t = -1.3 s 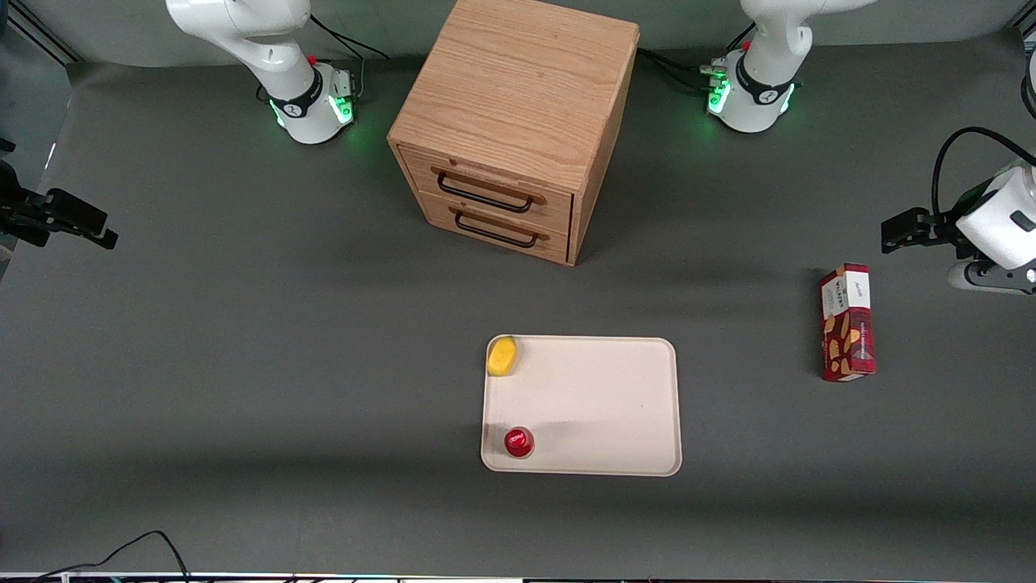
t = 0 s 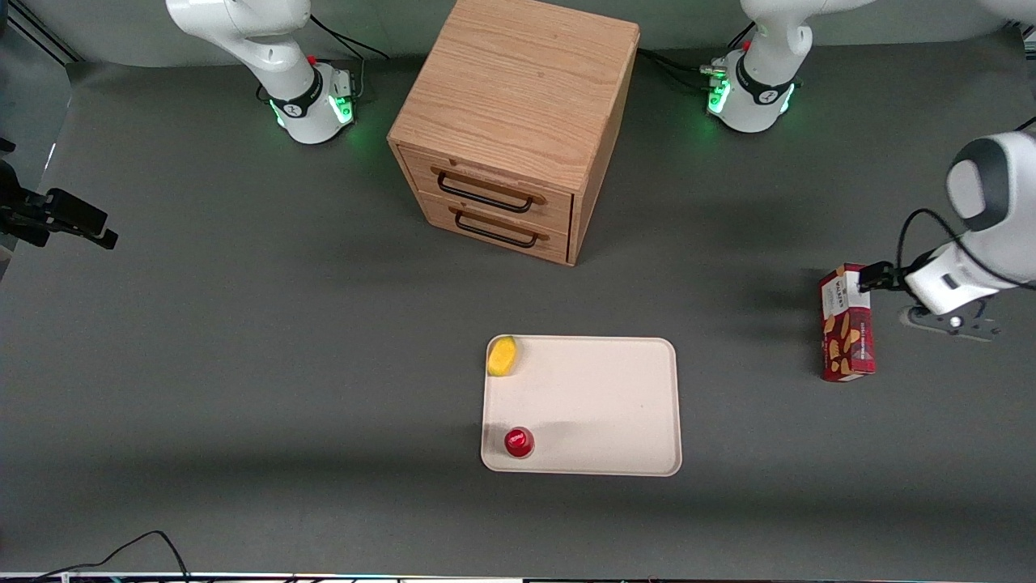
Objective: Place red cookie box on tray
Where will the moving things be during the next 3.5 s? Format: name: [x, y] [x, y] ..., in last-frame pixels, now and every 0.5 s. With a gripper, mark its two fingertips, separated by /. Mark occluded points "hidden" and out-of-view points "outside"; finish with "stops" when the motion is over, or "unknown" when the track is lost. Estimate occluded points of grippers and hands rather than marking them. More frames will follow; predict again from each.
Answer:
red cookie box: [847, 322] [847, 323] [859, 321] [844, 303] [731, 340] [671, 377] [657, 390] [657, 390]
gripper: [863, 288]/[916, 299] [825, 316]/[859, 325] [854, 320]/[861, 322] [867, 298]/[876, 299] [707, 334]/[716, 333] [655, 390]/[664, 389] [673, 372]/[722, 371] [847, 271]/[913, 278]

